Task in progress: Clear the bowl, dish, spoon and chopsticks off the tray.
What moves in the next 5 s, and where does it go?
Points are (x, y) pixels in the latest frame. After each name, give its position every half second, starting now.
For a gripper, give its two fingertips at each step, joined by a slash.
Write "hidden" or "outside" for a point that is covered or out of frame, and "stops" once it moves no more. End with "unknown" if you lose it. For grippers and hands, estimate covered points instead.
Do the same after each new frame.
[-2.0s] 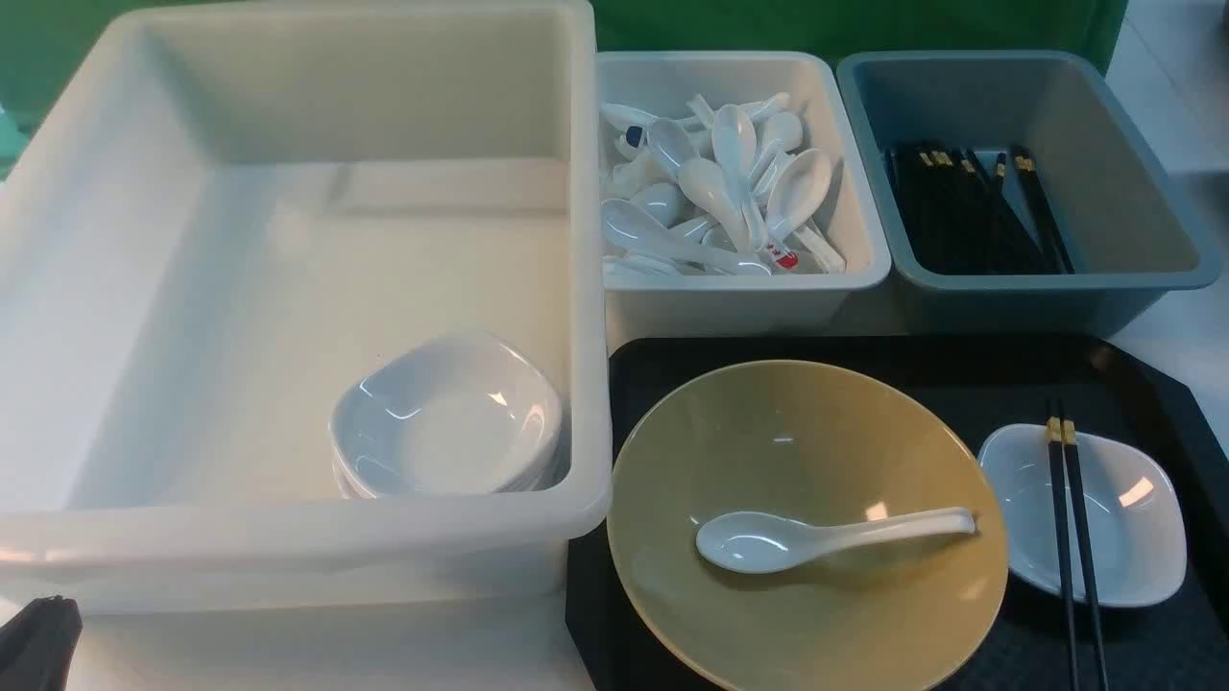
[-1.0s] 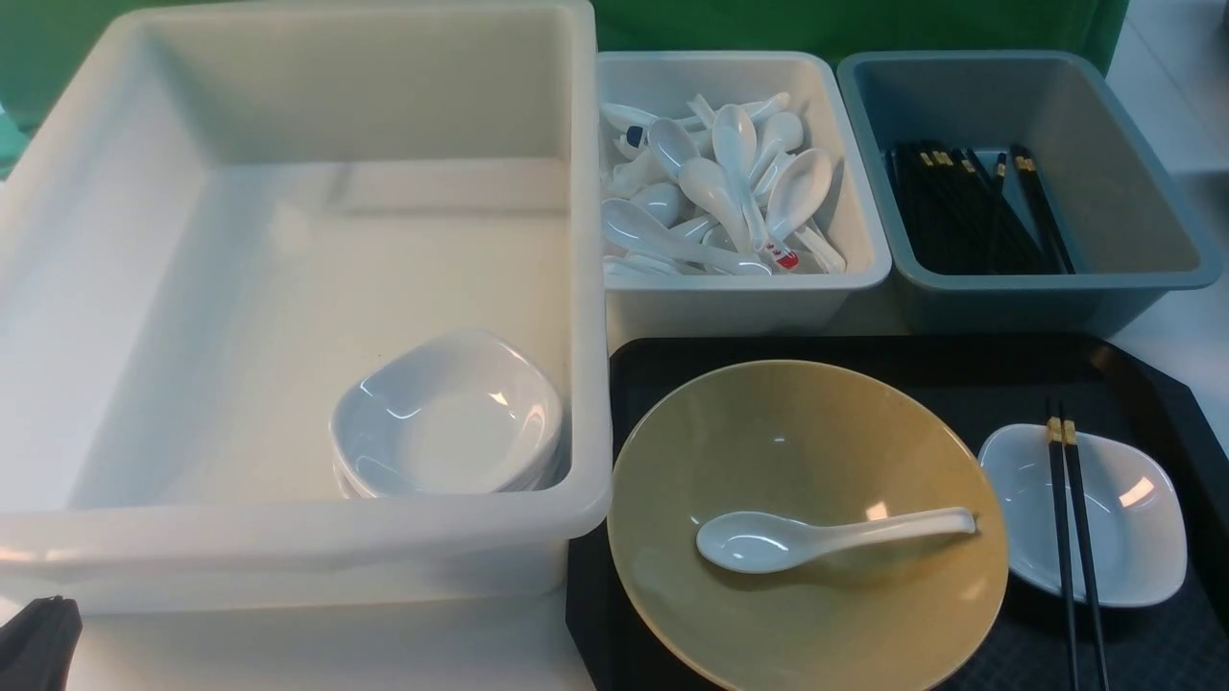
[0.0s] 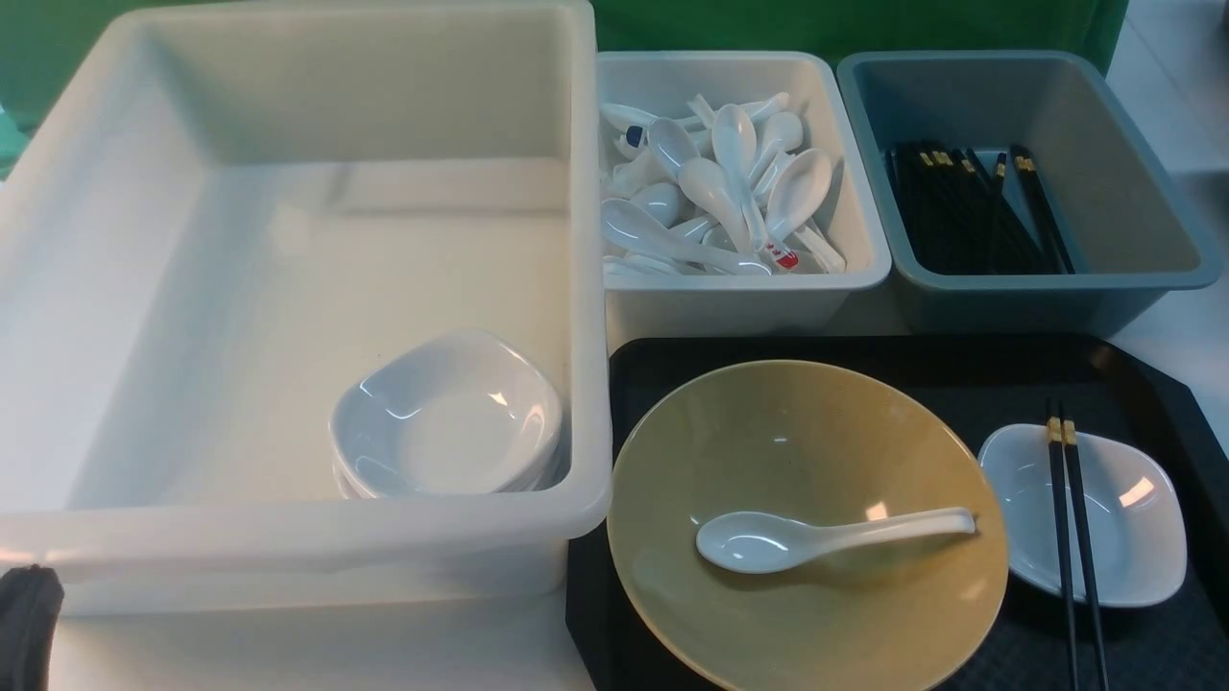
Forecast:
black chopsticks: (1073, 549) (1073, 549) (1073, 549) (1073, 549) (1073, 549) (1073, 549) (1064, 547) (1109, 377) (1056, 92) (970, 217) (975, 217)
robot's left gripper: (39, 593)/(39, 593) (66, 549)/(66, 549) (4, 426)/(4, 426) (285, 442)/(285, 442) (683, 519)/(683, 519) (736, 483)/(736, 483) (684, 501)/(684, 501) (695, 453)/(695, 453) (638, 276)/(638, 276) (665, 247)/(665, 247) (540, 411)/(540, 411)
robot's right gripper: outside outside outside outside (1087, 476)/(1184, 462) (1027, 516)/(1112, 503) (1028, 515)/(1052, 514) (1087, 251)/(1113, 246) outside (946, 118)/(1001, 114) (915, 158)/(971, 122)

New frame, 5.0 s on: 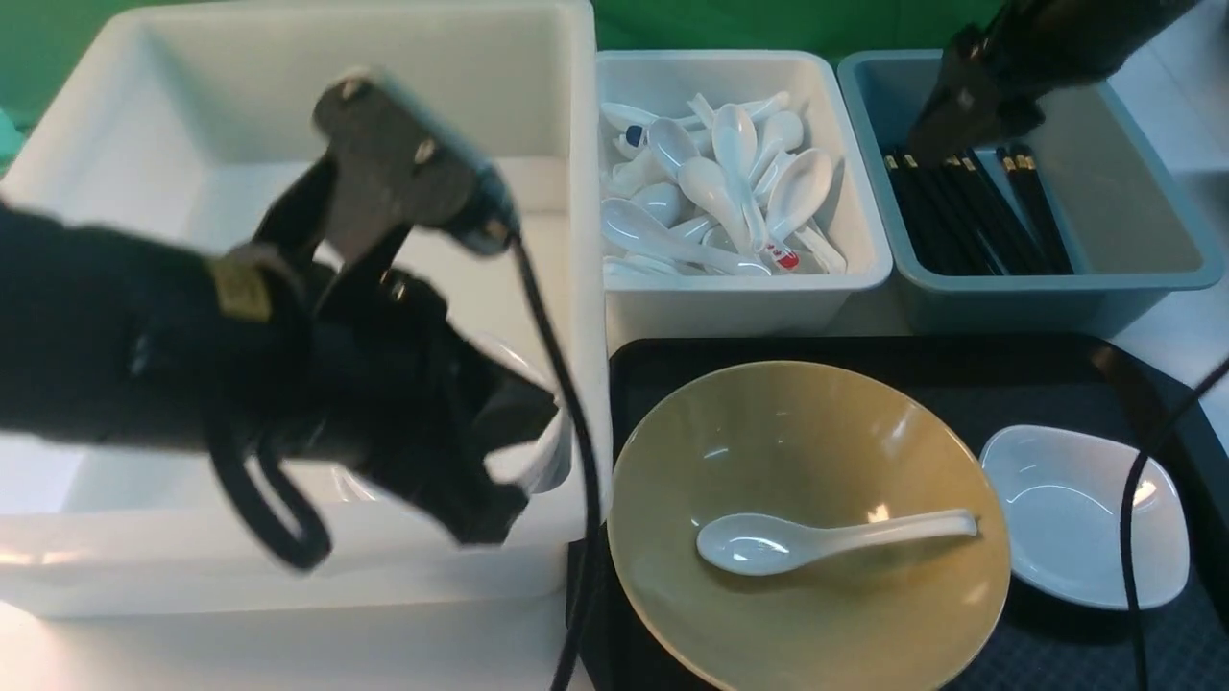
white soup spoon: (826, 539) (826, 539) (817, 513) (788, 192) (745, 147) (735, 159) (735, 159) (735, 159) hidden (735, 159) (735, 159)
large tan bowl: (808, 526) (808, 526) (808, 526) (808, 526) (808, 526) (808, 526) (808, 526) (836, 506) (710, 405) (290, 229) (207, 241)
robot's left gripper: (540, 411)/(540, 411) (531, 341)/(531, 341) (561, 348)/(561, 348) (436, 262)/(436, 262) (523, 195)/(523, 195) (671, 173)/(693, 192) (720, 342)/(770, 401) (764, 411)/(775, 425) (689, 134)/(691, 136) (63, 205)/(66, 205) (36, 259)/(38, 258)
robot's right gripper: (915, 158)/(971, 122) (905, 523)/(922, 444) (881, 553)/(890, 503) (854, 223)/(860, 211) (761, 121)/(787, 110) (881, 21)/outside (1107, 262)/(1177, 214) (1196, 370)/outside (1154, 256)/(1163, 248) (482, 225)/(485, 216) (463, 215)/(465, 206)

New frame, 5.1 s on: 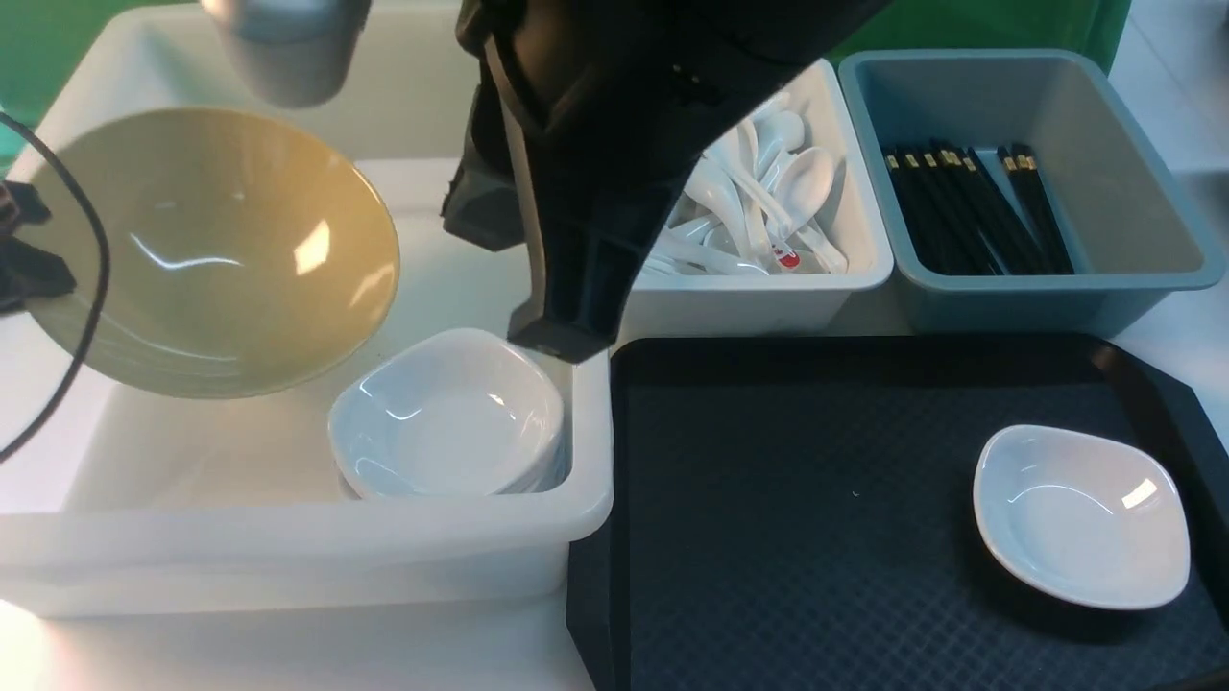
large tan bowl: (207, 253) (224, 308) (221, 332) stops
small white dish: (1083, 516) (1083, 516) (1083, 516) (1059, 474) (985, 348) (912, 222) (745, 211) (436, 374) (423, 400) (442, 413) (442, 413)
robot's left gripper: (59, 275)/(62, 273) (7, 257)/(78, 235) (231, 81)/(313, 87) (908, 425)/(972, 474) (986, 479)/(1046, 514) (1008, 420)/(1010, 421) (465, 118)/(467, 118) (373, 332)/(378, 333) (267, 210)/(362, 245) (49, 440)/(53, 441) outside
robot's right gripper: (476, 225)/(478, 217) (556, 183)/(558, 175) (938, 88)/(944, 82) outside outside outside (1007, 263)/(1012, 256) (704, 347)/(707, 337) (780, 326)/(784, 317) (972, 254)/(978, 244) (1043, 332)/(1050, 322)

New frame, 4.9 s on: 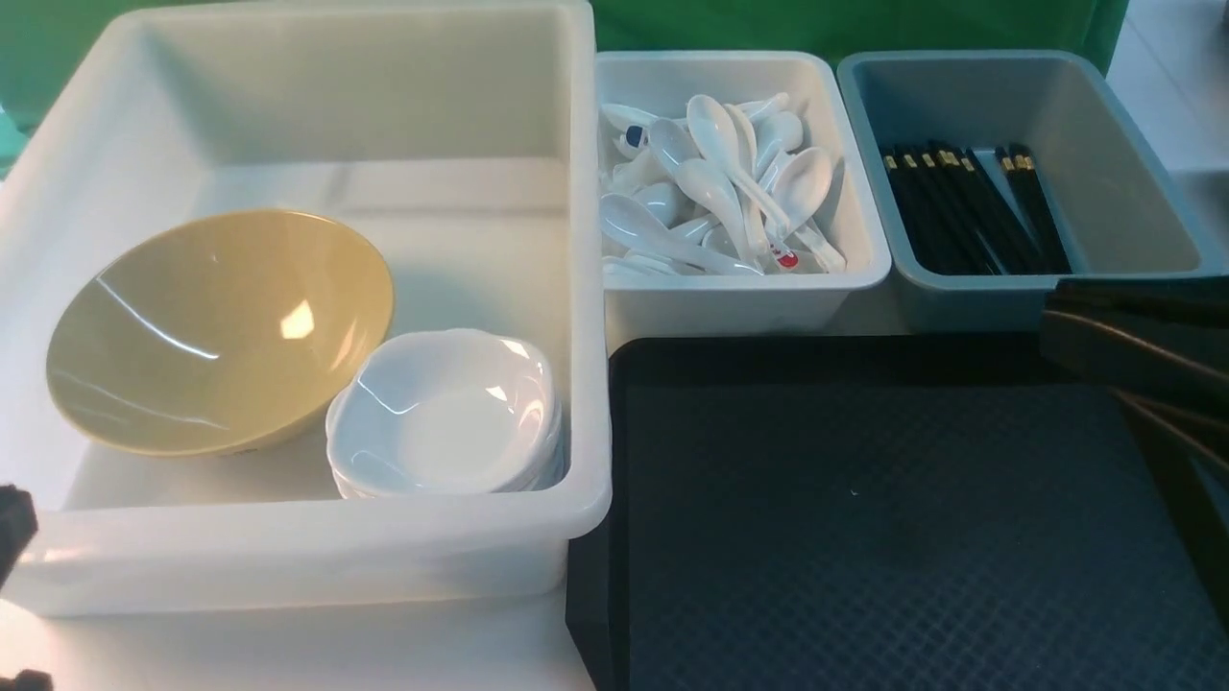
robot's left gripper: (14, 516)/(14, 516) (16, 530)/(16, 530) (22, 537)/(22, 537) (22, 538)/(22, 538) (23, 541)/(23, 541) (23, 541)/(23, 541) outside (63, 621)/(63, 621) stops
robot's right gripper: (1047, 324)/(1054, 314) (1041, 356)/(1047, 347) (1137, 357)/(1143, 350) outside outside stops

